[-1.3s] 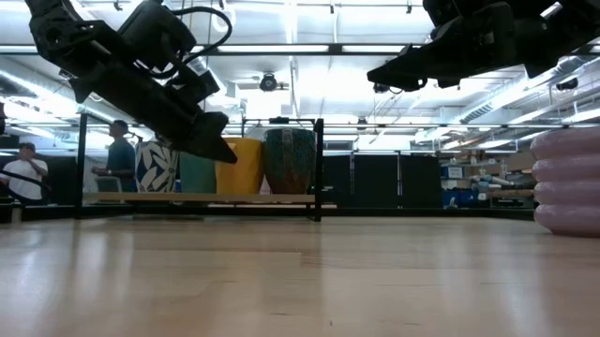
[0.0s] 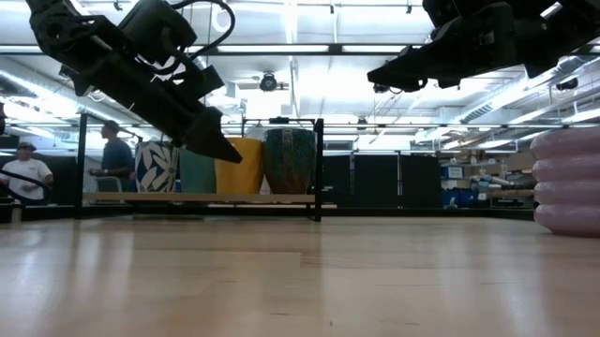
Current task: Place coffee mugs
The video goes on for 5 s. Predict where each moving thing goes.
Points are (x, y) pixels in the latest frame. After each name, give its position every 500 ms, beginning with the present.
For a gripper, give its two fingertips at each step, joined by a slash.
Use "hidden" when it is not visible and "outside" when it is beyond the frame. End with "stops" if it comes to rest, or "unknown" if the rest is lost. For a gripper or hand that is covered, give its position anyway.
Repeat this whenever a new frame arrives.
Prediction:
robot's left gripper: (236, 157)/(241, 159) (235, 155)/(240, 159) (234, 155)/(240, 158) (239, 152)/(245, 154) (222, 167)/(229, 168) (230, 160)/(236, 161) (228, 159)/(235, 158) (244, 137)/(247, 130) (242, 141)/(244, 135) (259, 80)/(256, 66) (273, 64)/(273, 50)
robot's right gripper: (386, 67)/(367, 77) (386, 67)/(367, 77) (386, 67)/(367, 77) (385, 63)/(367, 74) (386, 64)/(367, 75) (385, 64)/(367, 74) (389, 72)/(369, 82) (403, 104)/(387, 113) (448, 98)/(432, 109) (535, 106)/(507, 116) outside/(568, 122)

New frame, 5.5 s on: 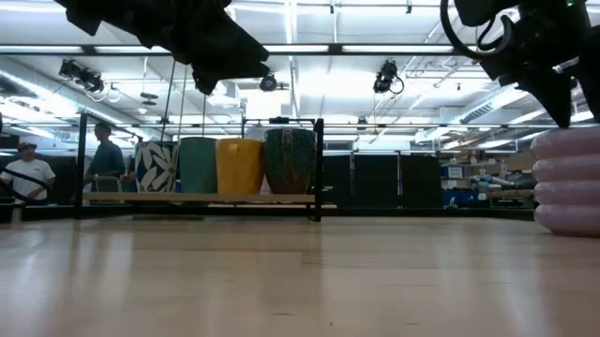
pink ribbed mug: (585, 183) (585, 183) (565, 182) (539, 182) (498, 182) (494, 182) (494, 182) (477, 182) (469, 182) (465, 182) (464, 182)
robot's left gripper: (269, 70)/(268, 57) (269, 71)/(268, 57) (265, 77)/(265, 64) (265, 77)/(265, 63) (266, 82)/(266, 68) (271, 82)/(271, 69) (270, 81)/(270, 68) (270, 81)/(270, 68) (286, 84)/(287, 71) (323, 133)/(328, 124) (333, 141)/(338, 132)
robot's right gripper: outside/(570, 125) (583, 114)/(546, 118) outside/(594, 144) outside/(568, 170) (550, 164)/(515, 169) (561, 133)/(525, 138) (518, 153)/(494, 151) (455, 167)/(439, 163) (431, 156)/(416, 154) (462, 157)/(447, 156) (418, 176)/(408, 175)

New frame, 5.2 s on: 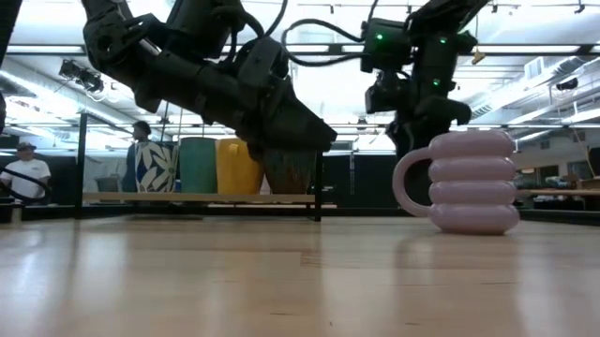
pink ribbed mug: (463, 182) (477, 181) (480, 181) (480, 181) (480, 181) (479, 180) (445, 170) (362, 149) (281, 133) (200, 116) (233, 133)
robot's left gripper: (331, 146)/(336, 137) (331, 149)/(334, 138) (352, 133)/(360, 119) (402, 156)/(418, 150) (427, 176)/(445, 171) (434, 180)/(437, 179) (412, 168)/(416, 167) (318, 128)/(320, 126) (222, 72)/(225, 70) (196, 64)/(199, 63) (220, 74)/(222, 73)
robot's right gripper: (411, 179)/(400, 179) (412, 164)/(390, 171) (406, 96)/(390, 102) (443, 79)/(428, 88) (448, 80)/(431, 89) (451, 81)/(434, 91) (459, 79)/(443, 88) (448, 63)/(434, 72) (440, 59)/(428, 69) (437, 56)/(426, 66) (382, 77)/(369, 93)

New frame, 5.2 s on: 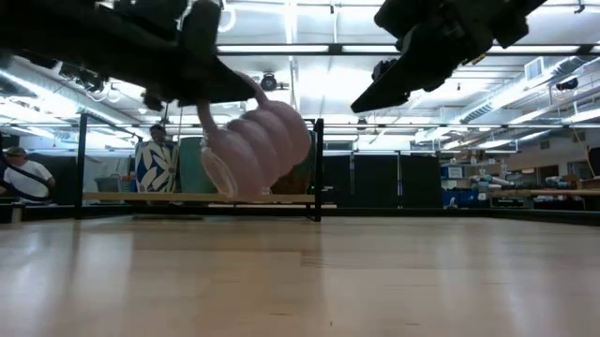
pink ribbed mug: (254, 143) (302, 136) (320, 116) (334, 125) (367, 141) (395, 174) (395, 172) (406, 174) (409, 175) (381, 176) (331, 173)
robot's left gripper: (249, 91)/(252, 90) (294, 86)/(295, 85) (307, 68)/(308, 66) (312, 77)/(315, 73) (327, 107)/(332, 96) (358, 119)/(366, 104) (361, 139)/(371, 127) (373, 141)/(378, 135) (372, 143)/(375, 140) (361, 149)/(363, 147) (301, 131)/(303, 129)
robot's right gripper: (367, 96)/(353, 108) (358, 103)/(343, 113) (358, 114)/(345, 117) (366, 121)/(362, 121) (406, 125)/(400, 127) (441, 158)/(434, 159) (440, 155)/(432, 156) (454, 155)/(445, 156) (451, 131)/(428, 136) (446, 71)/(426, 78) (468, 66)/(451, 74)

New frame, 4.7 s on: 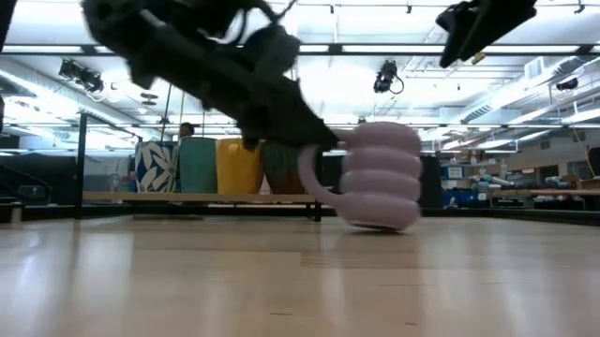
pink ribbed mug: (369, 176) (310, 173) (268, 177) (251, 179) (251, 179) (251, 179) (249, 178) (246, 176) (235, 173) (205, 158) (169, 136)
robot's left gripper: (336, 145)/(339, 143) (284, 120)/(286, 118) (230, 151)/(233, 149) (217, 145)/(225, 139) (242, 93)/(245, 91) (275, 120)/(270, 113) (262, 151)/(251, 148) (259, 147)/(254, 146) (248, 151)/(248, 151) (213, 119)/(213, 119) (183, 114)/(183, 113)
robot's right gripper: (460, 61)/(442, 67) (467, 73)/(450, 80) (454, 69)/(436, 77) (448, 66)/(429, 74) (444, 67)/(426, 76) (443, 65)/(426, 75) (437, 81)/(422, 91) stops

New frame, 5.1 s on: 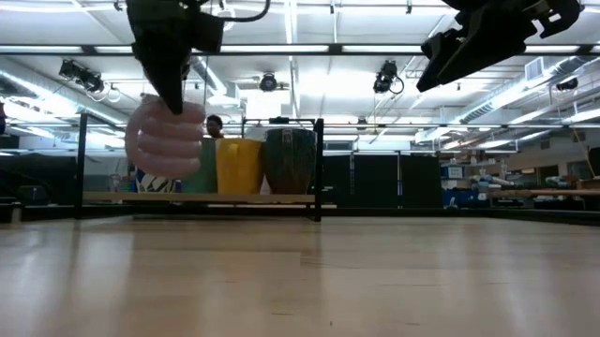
pink ribbed mug: (166, 137) (175, 144) (185, 152) (193, 162) stops
robot's left gripper: (181, 115)/(180, 115) (192, 124)/(192, 123) (198, 130)/(198, 130) (206, 145)/(207, 144) (206, 146)/(206, 145) (201, 150)/(204, 147) (207, 126)/(210, 122) (235, 92)/(234, 87) (260, 53)/(260, 45) stops
robot's right gripper: (438, 82)/(418, 90) (432, 78)/(413, 86) (430, 78)/(412, 85) (430, 78)/(412, 86) (430, 77)/(412, 85) (428, 76)/(411, 84) (426, 74)/(409, 82) (462, 82)/(438, 90) outside/(549, 122) outside outside

